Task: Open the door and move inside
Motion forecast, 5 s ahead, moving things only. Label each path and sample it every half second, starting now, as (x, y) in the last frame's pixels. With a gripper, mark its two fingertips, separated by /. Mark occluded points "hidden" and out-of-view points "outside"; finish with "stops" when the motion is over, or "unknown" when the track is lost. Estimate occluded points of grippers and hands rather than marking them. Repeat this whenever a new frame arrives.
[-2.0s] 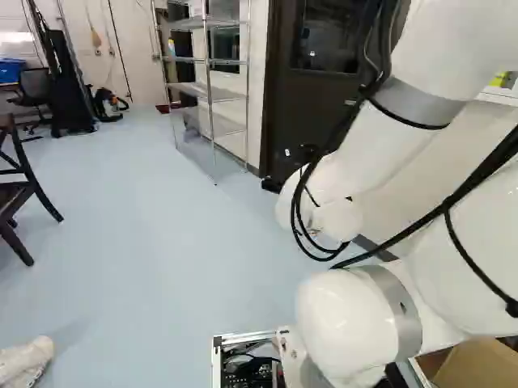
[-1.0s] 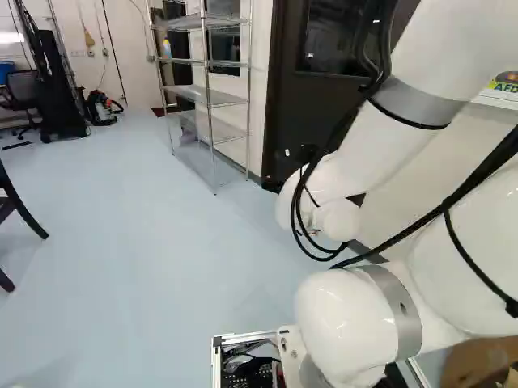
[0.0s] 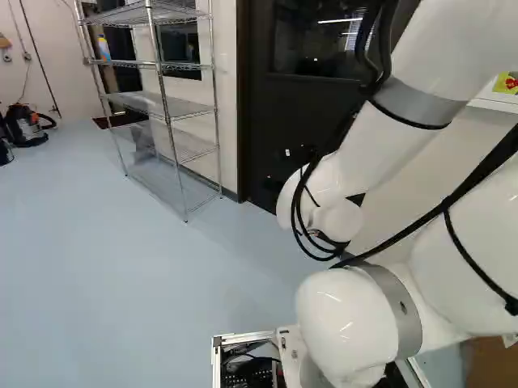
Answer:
dark door with window: (308, 109) (295, 112) (281, 114) (267, 116) (253, 116) (238, 117) (231, 117) stops
robot's right gripper: (268, 176)/(303, 174) (268, 176)/(303, 174) (268, 176)/(303, 174) (268, 176)/(303, 174) (268, 176)/(303, 174) (268, 176)/(303, 174) (268, 176)/(303, 174) (268, 176)/(303, 174) (266, 165)/(301, 164) (262, 152)/(296, 151) (257, 140)/(291, 138)

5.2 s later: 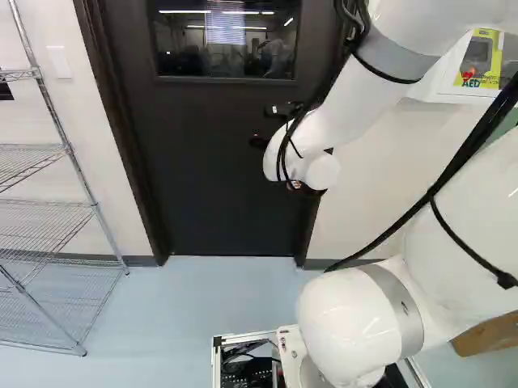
robot's right gripper: (255, 135)/(289, 133) (253, 123)/(287, 122) (253, 112)/(287, 111) (254, 102)/(289, 102) (258, 102)/(292, 102) (260, 103)/(292, 104) (261, 106)/(293, 106) (262, 112)/(293, 112) (261, 120)/(291, 120) (258, 128)/(286, 128) (257, 136)/(285, 135)

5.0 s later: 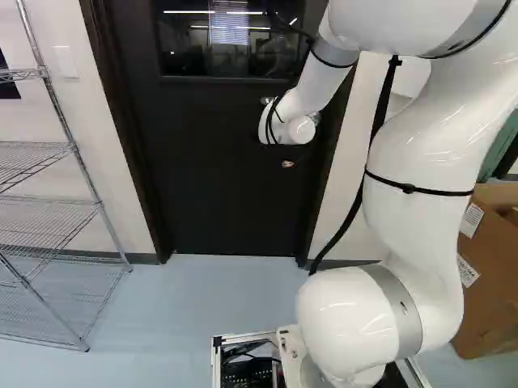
robot's right gripper: (257, 136)/(285, 135) (257, 142)/(285, 141) (256, 143)/(285, 142) (257, 137)/(286, 136) (257, 129)/(287, 128) (257, 120)/(288, 120) (260, 111)/(291, 111) (266, 101)/(298, 101) (273, 99)/(305, 100) (276, 105)/(307, 106) (274, 113)/(304, 114)

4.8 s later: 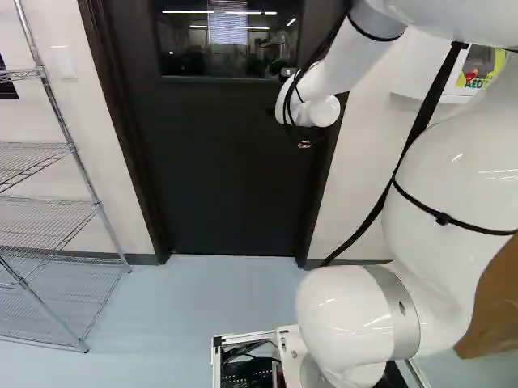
robot's right gripper: (274, 110)/(305, 110) (273, 118)/(304, 119) (273, 127)/(302, 127) (272, 135)/(301, 135) (273, 134)/(301, 135) (275, 131)/(303, 131) (278, 127)/(304, 129) (280, 124)/(306, 126) (277, 122)/(301, 124) (271, 120)/(295, 122) (272, 123)/(297, 124)

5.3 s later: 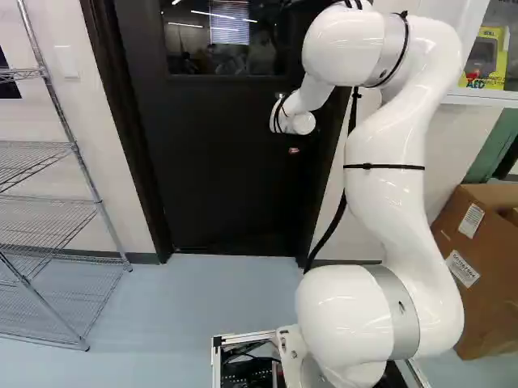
dark door with window: (226, 110) (226, 110) (226, 110) (226, 110) (226, 110) (226, 110) (226, 110) (228, 110) (232, 112) (235, 115) (235, 118)
robot's right gripper: (272, 125)/(297, 126) (267, 128)/(293, 126) (261, 131)/(287, 126) (258, 134)/(286, 129) (257, 137)/(287, 133) stops

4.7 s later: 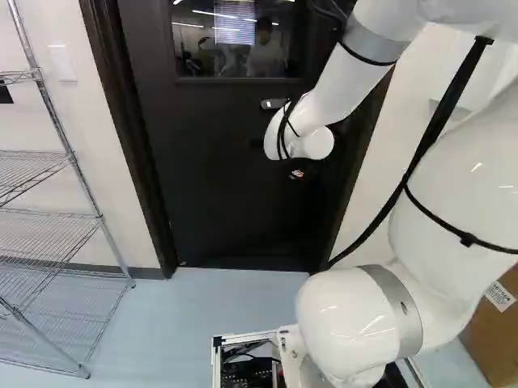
dark door with window: (236, 116) (235, 119) (223, 123) (222, 124) (222, 124) (222, 124) (221, 124) (218, 122) (215, 121) (210, 119) (206, 117)
robot's right gripper: (255, 140)/(286, 136) (255, 140)/(286, 136) (255, 140)/(286, 136) (255, 139)/(286, 136) (255, 138)/(286, 136) (253, 136)/(283, 139) (252, 137)/(281, 144) (246, 135)/(275, 142) (241, 133)/(269, 139) (236, 131)/(263, 137) (231, 129)/(257, 135)

